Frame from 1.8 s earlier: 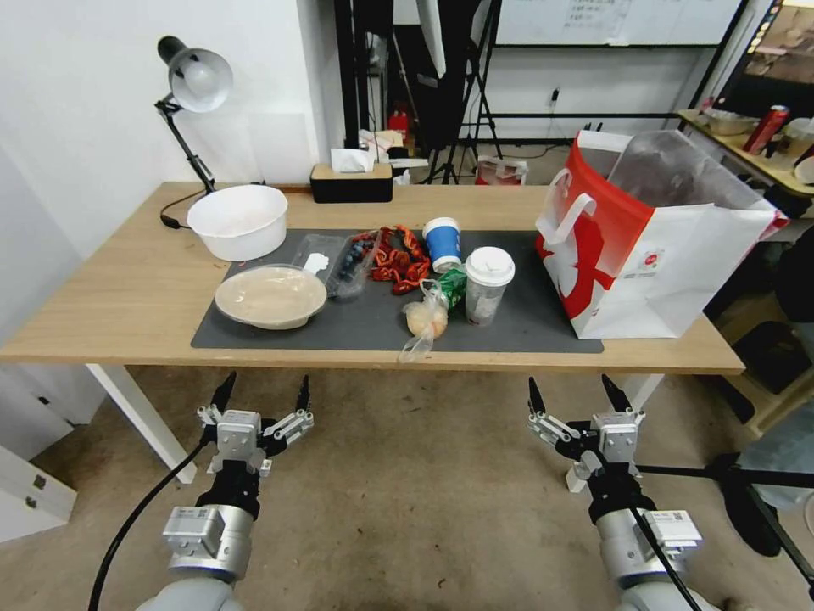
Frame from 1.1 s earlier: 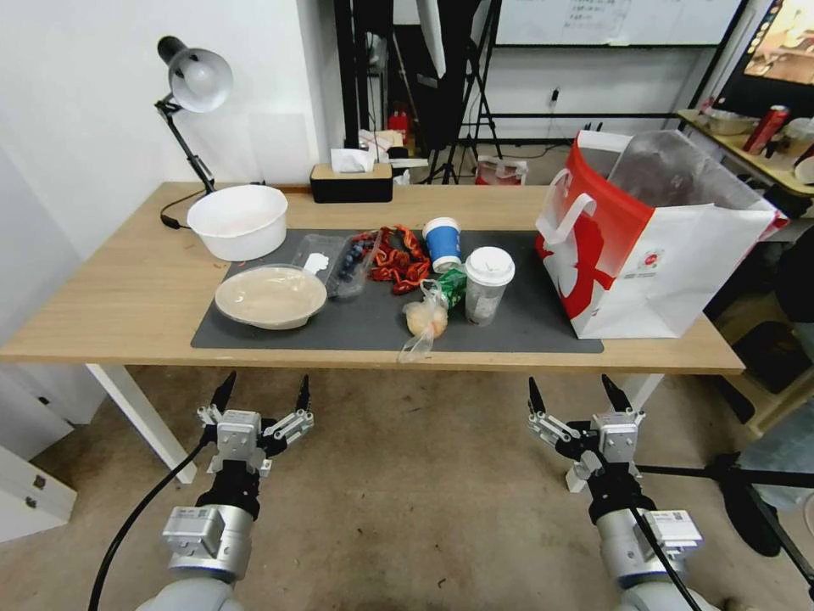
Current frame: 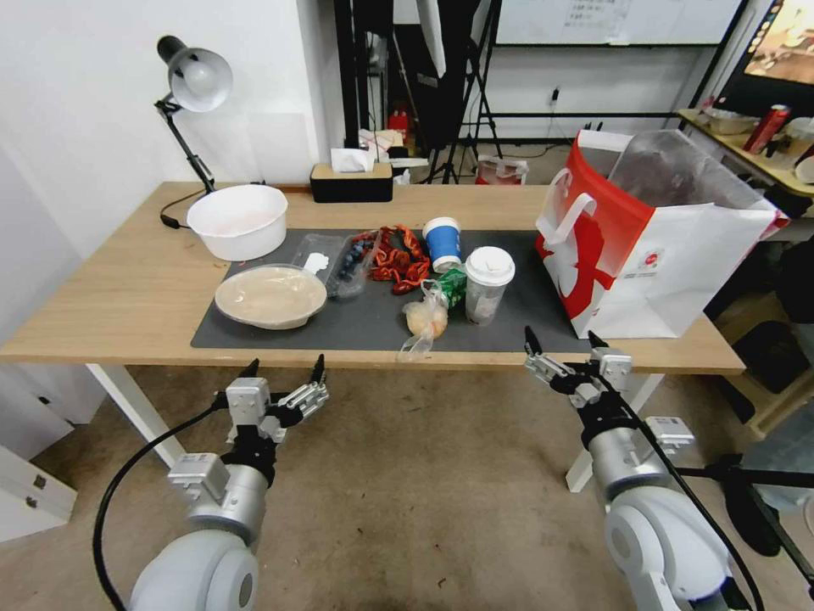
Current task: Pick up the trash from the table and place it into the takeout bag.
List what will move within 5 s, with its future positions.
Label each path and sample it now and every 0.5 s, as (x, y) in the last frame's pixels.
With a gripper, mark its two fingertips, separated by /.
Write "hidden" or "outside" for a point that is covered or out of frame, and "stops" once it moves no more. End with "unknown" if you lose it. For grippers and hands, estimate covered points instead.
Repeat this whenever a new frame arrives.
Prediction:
clear plastic cup with white lid: (487, 284) (487, 284) (487, 284) (483, 284) (494, 268) (586, 180) (691, 119) (715, 118) hidden hidden hidden
robot's left gripper: (257, 363)/(319, 358) (255, 365)/(317, 360) (243, 367)/(306, 361) (242, 370)/(304, 363) (245, 371)/(306, 365) (245, 371)/(307, 365) (253, 371)/(315, 368) stops
robot's right gripper: (600, 337)/(539, 331) (537, 313)/(486, 320) (514, 297)/(467, 305) (492, 297)/(458, 303) (491, 286)/(477, 288) (542, 205)/(539, 205) (682, 126)/(681, 124) (669, 133)/(668, 133) (666, 155)/(662, 134) (674, 174)/(663, 122) (674, 152)/(653, 102)

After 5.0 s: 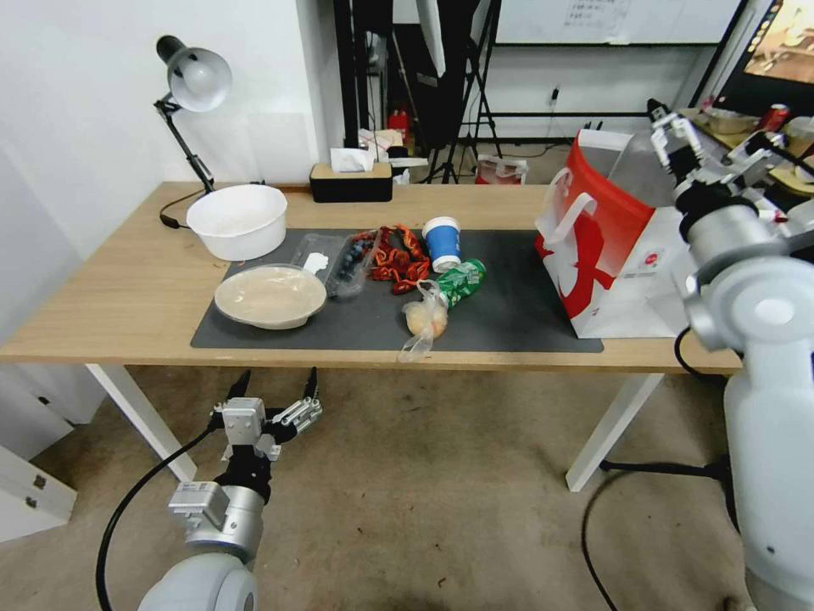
bun in clear plastic bag: (425, 318) (425, 318) (425, 318) (425, 318) (425, 318) (425, 318) (425, 317) (425, 316) (423, 306) (444, 265) (563, 153)
robot's left gripper: (252, 373)/(315, 370) (254, 372)/(316, 369) (251, 370)/(314, 368) (249, 372)/(312, 369) (249, 373)/(311, 370) (249, 374)/(311, 371) (240, 377)/(303, 373) (238, 379)/(301, 375) (239, 380)/(301, 376) (237, 381)/(300, 377) (244, 382)/(307, 379)
robot's right gripper: (674, 152)/(653, 102) (629, 200)/(565, 198) (598, 300)/(532, 304) (578, 358)/(516, 361) (564, 342)/(503, 344) (507, 315)/(452, 318) (461, 320)/(409, 323) (446, 323)/(410, 324) (433, 324)/(422, 324) (428, 279)/(425, 279) (558, 167)/(555, 166)

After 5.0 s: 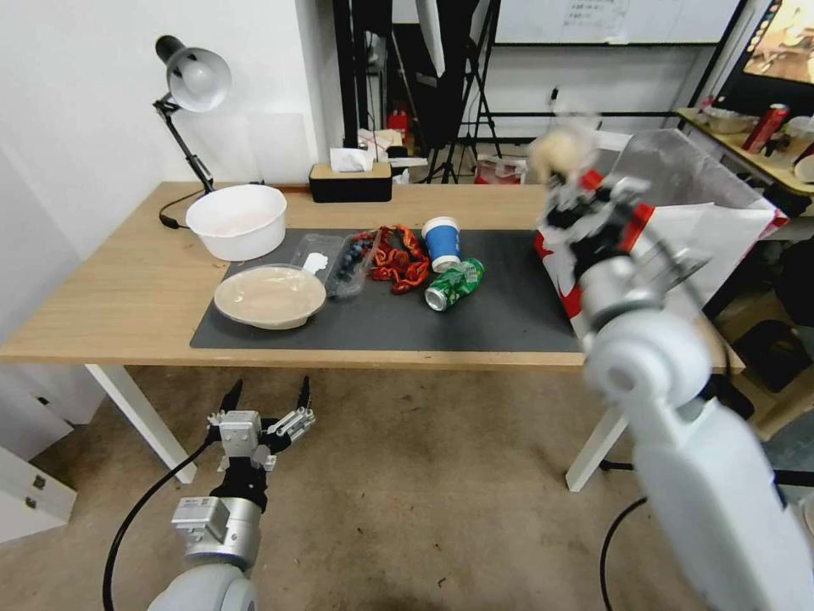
bun in clear plastic bag: (563, 153) (674, 132) (687, 139) hidden hidden hidden hidden hidden hidden hidden hidden
robot's right gripper: (558, 167)/(555, 166) (665, 147)/(662, 146) (695, 165)/(671, 149) (708, 149)/(659, 111) (630, 167)/(567, 158) (595, 256)/(526, 265) (603, 346)/(535, 346) (583, 367)/(520, 366) (557, 336)/(496, 331) (509, 309)/(453, 303) (479, 302)/(427, 297)

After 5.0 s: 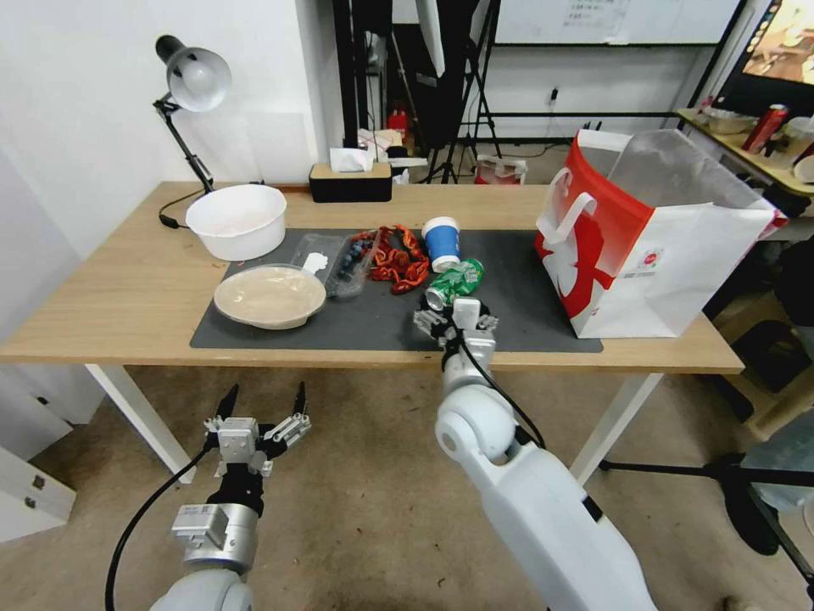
green soda can: (455, 284) (455, 284) (455, 284) (457, 282) (459, 281) (459, 277) (467, 264) hidden hidden hidden hidden
robot's right gripper: (479, 302)/(427, 297) (469, 297)/(419, 292) (474, 292)/(423, 287) (476, 287)/(426, 283) (473, 289)/(430, 286) (468, 294)/(445, 292) (476, 263)/(451, 260) (613, 140)/(583, 131) (708, 160)/(671, 143) (684, 144)/(627, 114) (584, 206)/(521, 208)

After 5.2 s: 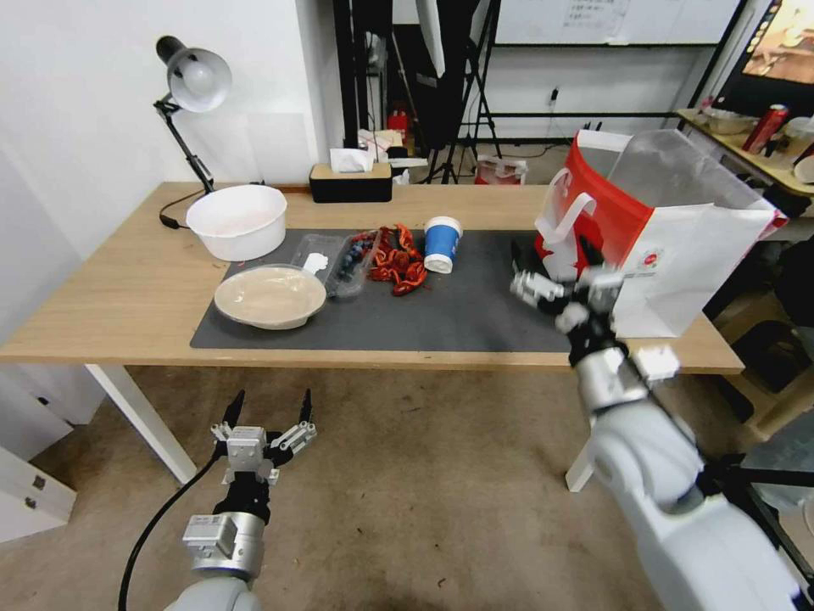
blue paper cup: (441, 243) (441, 243) (441, 243) (441, 243) (441, 243) (441, 243) (441, 243) (442, 243) (442, 243) (450, 216) (536, 115)
robot's left gripper: (247, 392)/(309, 392) (246, 392)/(309, 392) (245, 393)/(307, 392) (244, 393)/(306, 392) (241, 393)/(304, 392) (240, 394)/(302, 393) (233, 395)/(295, 393) (225, 396)/(288, 393) stops
robot's right gripper: (579, 246)/(514, 253) (586, 336)/(522, 336) (571, 372)/(509, 371) (565, 352)/(503, 352) (545, 301)/(488, 297) (510, 270)/(460, 262) (475, 254)/(430, 243) (465, 258)/(422, 247) (451, 259)/(431, 255) (451, 235)/(449, 235) (524, 135)/(521, 135)

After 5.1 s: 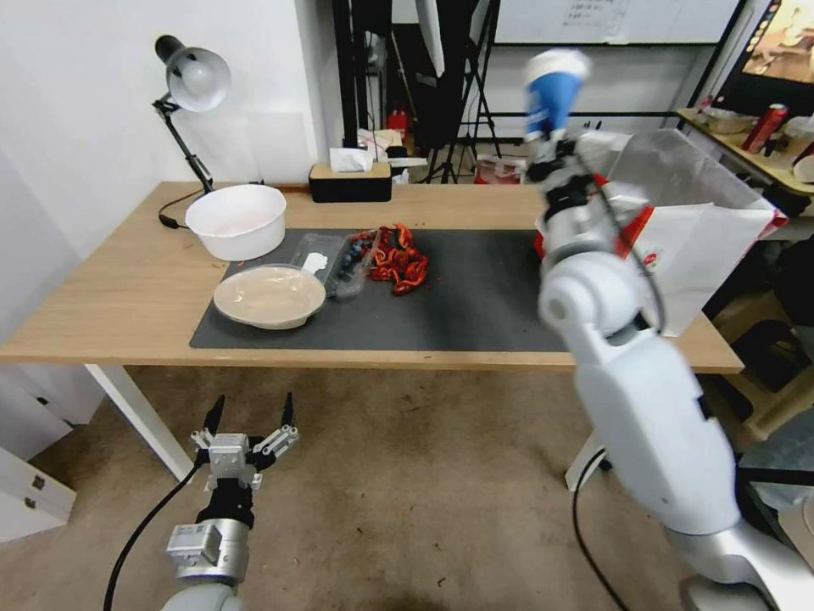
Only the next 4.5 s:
blue paper cup: (553, 94) (694, 103) hidden hidden hidden hidden hidden hidden hidden hidden
robot's left gripper: (227, 397)/(290, 395) (232, 397)/(295, 395) (233, 396)/(296, 395) (234, 396)/(297, 394) (235, 394)/(298, 393) (235, 394)/(298, 393) (234, 391)/(297, 389) (232, 362)/(294, 359) (254, 327)/(298, 305) (242, 326)/(284, 304)
robot's right gripper: (563, 118)/(560, 118) (688, 133)/(684, 132) (710, 150)/(668, 140) (642, 142)/(581, 125) (572, 236)/(509, 242) (589, 327)/(525, 329) (584, 367)/(521, 366) stops

